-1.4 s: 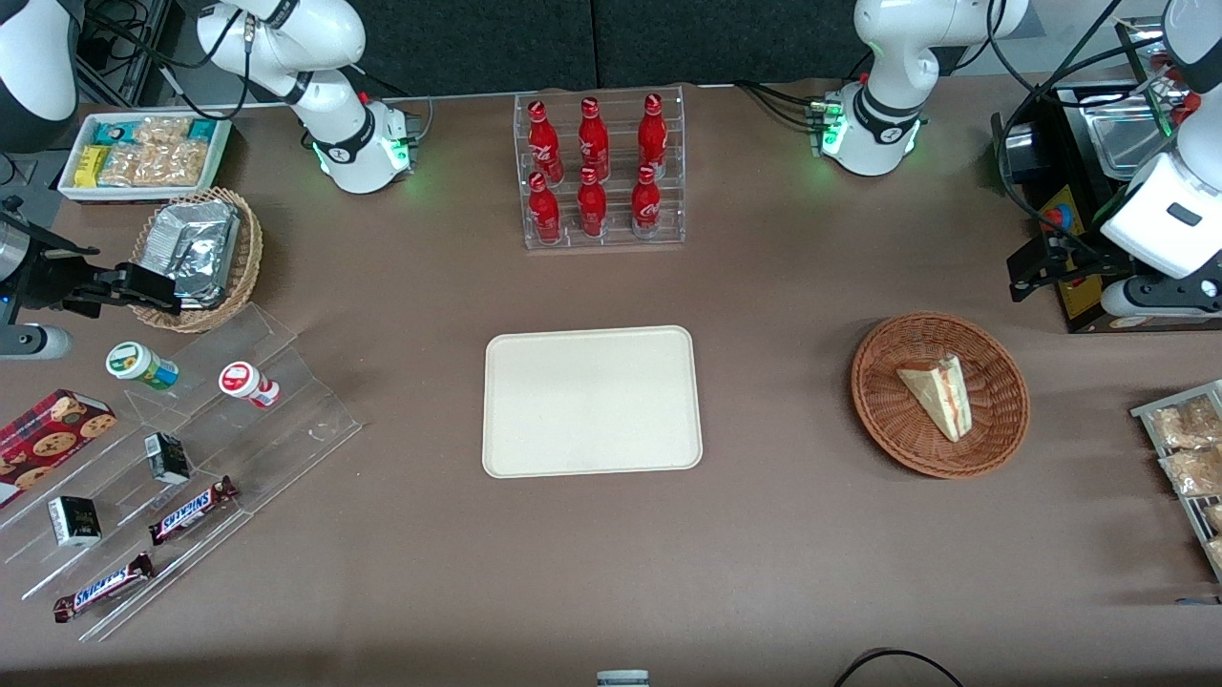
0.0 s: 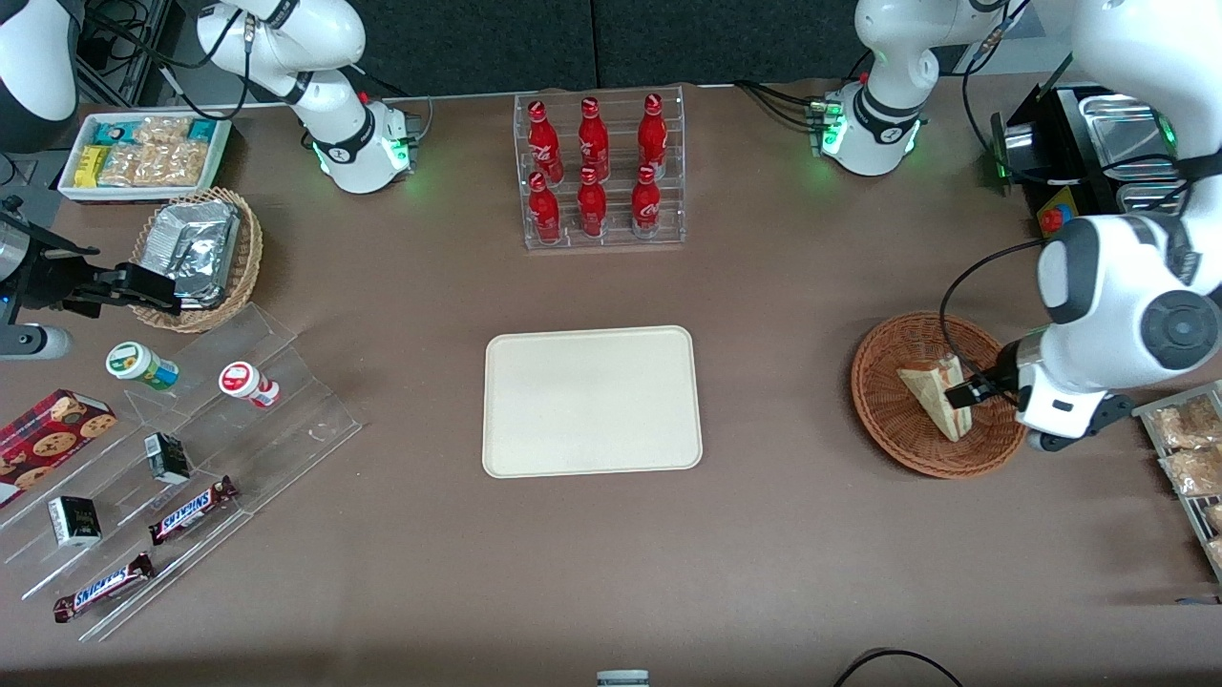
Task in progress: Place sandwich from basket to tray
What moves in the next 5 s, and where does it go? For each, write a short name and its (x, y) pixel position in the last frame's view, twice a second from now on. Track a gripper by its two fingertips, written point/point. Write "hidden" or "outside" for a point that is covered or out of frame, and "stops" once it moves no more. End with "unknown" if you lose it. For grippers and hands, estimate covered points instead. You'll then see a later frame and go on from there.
wrapped triangular sandwich: (939, 395) (939, 395) (940, 396) (930, 389) (792, 373) (669, 394) (644, 398) (633, 398) (622, 399) stops
gripper: (952, 396)/(1002, 369) (926, 390)/(969, 363) (930, 391)/(953, 375) (944, 380)/(956, 371) (785, 352)/(795, 346) (653, 371)/(662, 368) (616, 361)/(625, 361) (623, 382)/(631, 382) (609, 383)/(646, 380) (655, 365)/(712, 356) (759, 335)/(821, 331)

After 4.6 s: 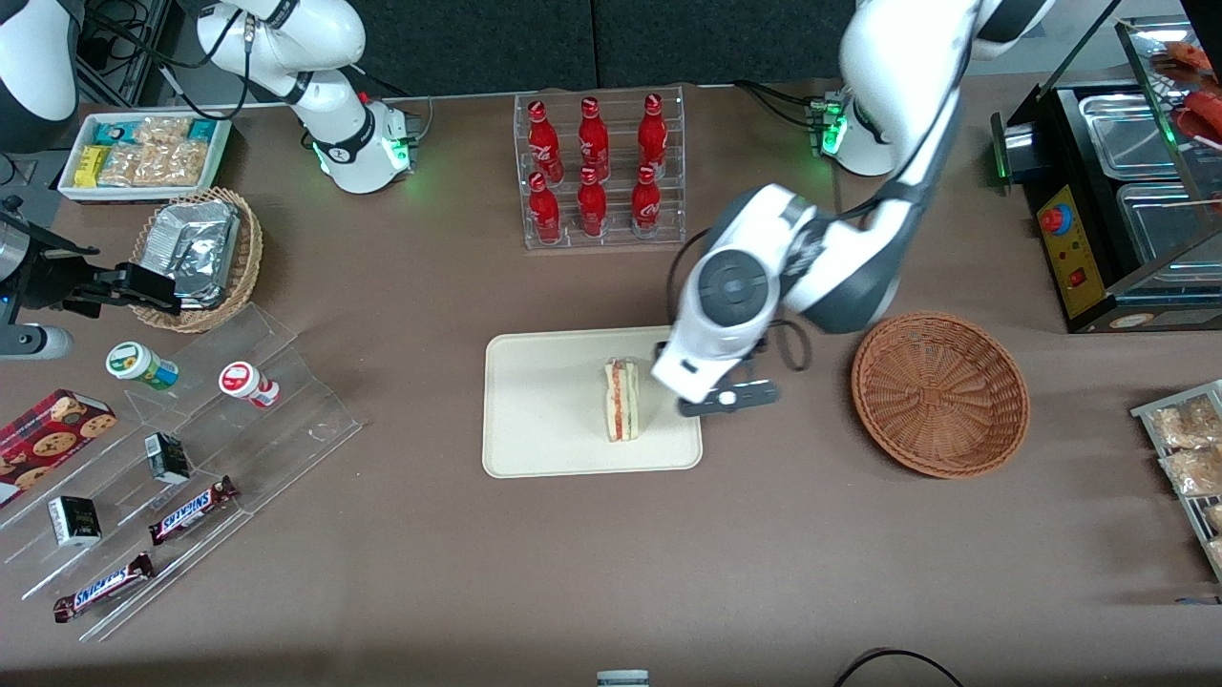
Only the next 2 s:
gripper: (676, 364)/(734, 354) (789, 328)/(852, 325) (908, 299)/(975, 297) (963, 260)/(1037, 255) (973, 257)/(1047, 251)

